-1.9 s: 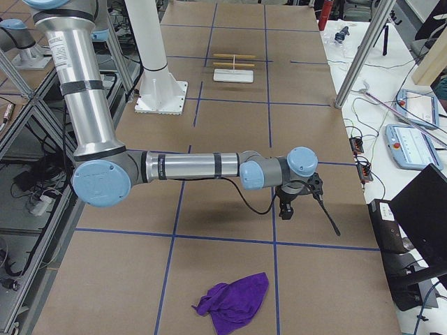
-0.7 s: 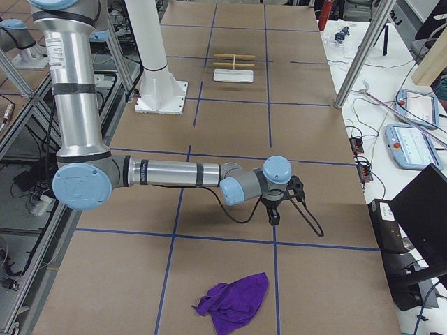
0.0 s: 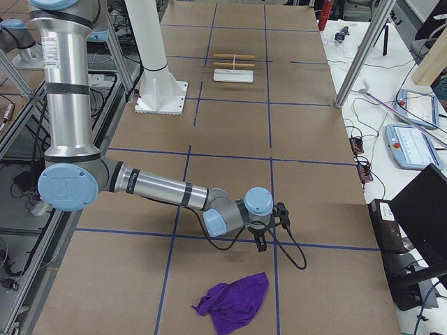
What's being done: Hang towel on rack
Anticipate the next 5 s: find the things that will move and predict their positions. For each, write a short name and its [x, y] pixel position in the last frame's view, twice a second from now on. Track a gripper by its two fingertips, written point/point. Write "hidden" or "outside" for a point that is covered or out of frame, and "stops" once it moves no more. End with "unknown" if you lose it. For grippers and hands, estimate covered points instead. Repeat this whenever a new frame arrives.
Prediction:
purple towel: [234, 303] [234, 303] [234, 302] [239, 288] [245, 264] [255, 181] [253, 141] [250, 101] [248, 72] stops
robot's left gripper: outside/[261, 2] outside/[259, 3] [257, 0]/[253, 3] outside/[253, 3] outside/[254, 3] [261, 4]/[259, 6] [264, 27]/[267, 27] [259, 47]/[266, 47] [256, 52]/[264, 52] [252, 56]/[260, 56] [250, 58]/[258, 59]
robot's right gripper: [254, 223]/[260, 245] [232, 262]/[237, 284] [213, 280]/[217, 299] [217, 287]/[218, 287] [239, 240]/[239, 240] [256, 156]/[256, 157] [253, 90]/[253, 91] [247, 60]/[247, 61] [244, 51]/[244, 51] stops

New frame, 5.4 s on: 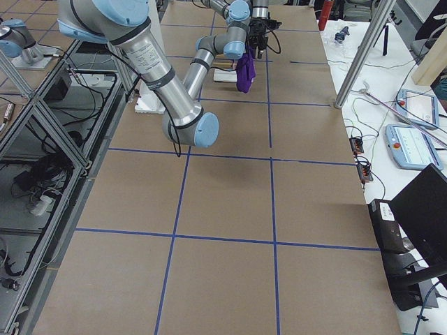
purple towel: [245, 70] [245, 70] [244, 70] [244, 72] [243, 74] [241, 69] [238, 60] [239, 59] [239, 61] [239, 63] [240, 66]
robot's left gripper: [251, 60]/[257, 61] [253, 61]/[254, 61] [252, 60]/[252, 60] [251, 58]/[251, 58] [248, 53]/[248, 53] [242, 41]/[242, 41] [240, 33]/[240, 33] [241, 35]/[241, 35] [240, 36]/[240, 37] [240, 38]/[240, 38] [248, 30]/[246, 32]
robot's right gripper: [242, 49]/[242, 50] [242, 49]/[242, 50] [243, 49]/[243, 50] [242, 50]/[243, 55] [243, 49]/[246, 65] [249, 68]/[251, 85] [253, 81]/[256, 97] [254, 82]/[258, 99] [255, 83]/[259, 99] [256, 84]/[259, 100] [262, 104]/[263, 120]

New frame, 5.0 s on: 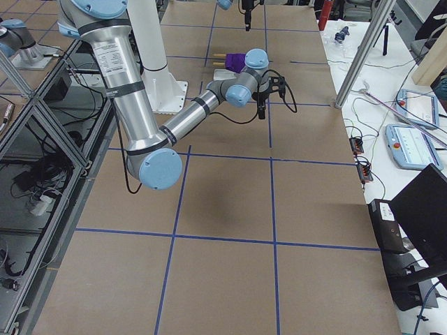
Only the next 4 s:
robot's left gripper: [247, 31]/[245, 33] [261, 11]/[257, 16] outside/[260, 1] outside/[256, 1] outside/[254, 4] outside/[256, 4] stops
robot's right gripper: [261, 101]/[262, 118] [270, 143]/[275, 159] [266, 183]/[272, 205] [263, 194]/[267, 217] [266, 195]/[272, 217] [264, 196]/[269, 219] [265, 195]/[271, 217] [263, 198]/[270, 219] [262, 203]/[268, 225]

